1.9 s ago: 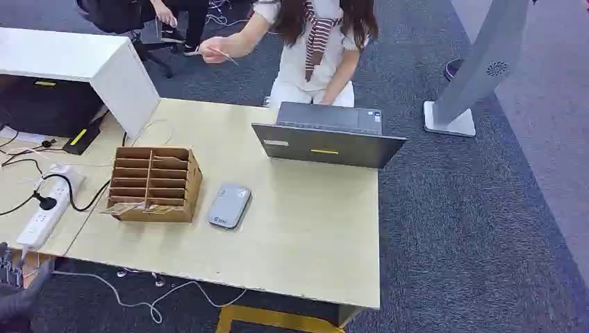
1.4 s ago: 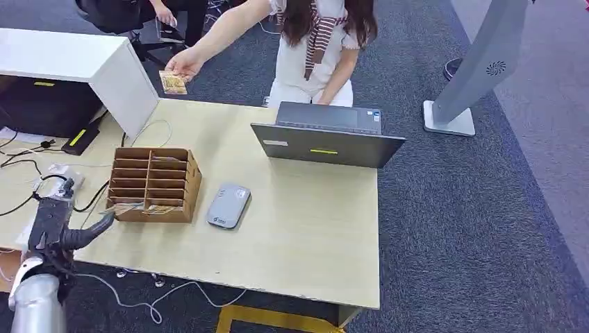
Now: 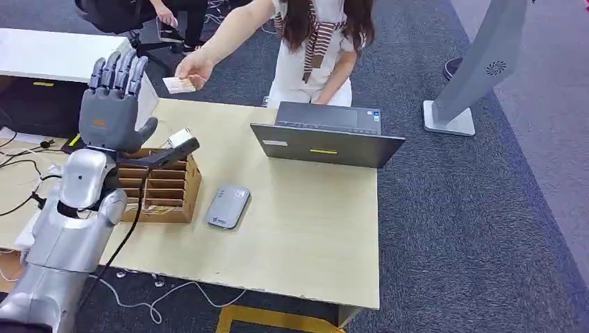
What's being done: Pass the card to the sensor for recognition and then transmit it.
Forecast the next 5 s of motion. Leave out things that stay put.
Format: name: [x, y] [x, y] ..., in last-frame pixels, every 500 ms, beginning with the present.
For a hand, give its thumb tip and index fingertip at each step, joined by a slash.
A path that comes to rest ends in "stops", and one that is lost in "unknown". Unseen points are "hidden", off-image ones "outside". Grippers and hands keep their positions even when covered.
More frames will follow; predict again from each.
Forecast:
pale printed card: [179, 85] [174, 105] [166, 118] [167, 112] [190, 137] [210, 165] [208, 181] [216, 186] [221, 190] [224, 195] [216, 176]
robot hand: [154, 121]/[144, 58] [165, 131]/[166, 75] [168, 128]/[169, 90] [166, 119]/[168, 108] [188, 142]/[192, 129] [208, 169]/[213, 156] [207, 185]/[213, 173] [215, 190]/[221, 177] [219, 193]/[225, 180] [222, 198]/[229, 186] [214, 180]/[220, 168]
human hand on the left: [180, 76]/[176, 78] [179, 95]/[176, 97] [171, 115]/[167, 114] [172, 110]/[170, 117] [280, 83]/[279, 88] [302, 102]/[298, 106] [299, 102]/[295, 106] [299, 102]/[295, 106] [299, 102]/[295, 106] [299, 102]/[295, 106] [283, 94]/[285, 101]

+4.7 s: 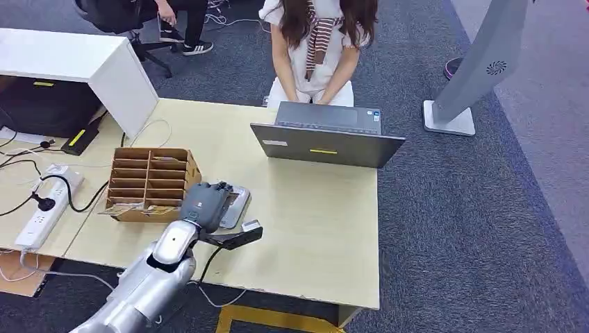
pale printed card: [225, 197] [210, 162] [194, 127] [181, 96] [182, 83] [189, 81] [269, 87] hidden hidden hidden hidden
robot hand: [224, 201]/[230, 189] [208, 166]/[214, 154] [193, 132]/[197, 120] [179, 101]/[183, 90] [178, 97]/[182, 76] [185, 108]/[187, 65] [201, 152]/[192, 98] [199, 208]/[195, 154] [192, 227]/[192, 172] [177, 233]/[173, 178] [168, 231]/[161, 178]
human hand on the left: [299, 102]/[295, 106] [271, 88]/[278, 98] [244, 74]/[261, 90] [211, 66]/[230, 85] [179, 77]/[180, 86] [185, 74]/[182, 84] [269, 82]/[271, 90] [300, 100]/[297, 105] stops

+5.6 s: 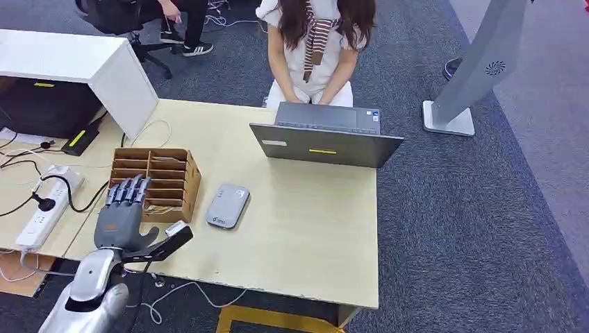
yellow patterned card: [162, 210] [162, 210] [162, 210] [162, 211] [161, 211] [161, 205] [163, 166] [162, 138] [155, 126] [147, 115] [170, 98]
robot hand: [156, 230]/[147, 178] [160, 229]/[151, 178] [165, 228]/[156, 178] [162, 216]/[154, 195] [160, 213]/[161, 201] [160, 209]/[162, 197] [162, 170]/[165, 159] [159, 143]/[163, 132] [151, 132]/[154, 121] [142, 121]/[144, 109] [149, 132]/[144, 86]
human hand on the left: [302, 101]/[298, 105] [302, 101]/[298, 105] [302, 101]/[298, 105] [302, 101]/[298, 105] [302, 101]/[298, 105] [302, 101]/[298, 105] [287, 72]/[287, 86] [257, 65]/[259, 82] [204, 88]/[204, 101] [152, 111]/[150, 121] [160, 98]/[158, 104]

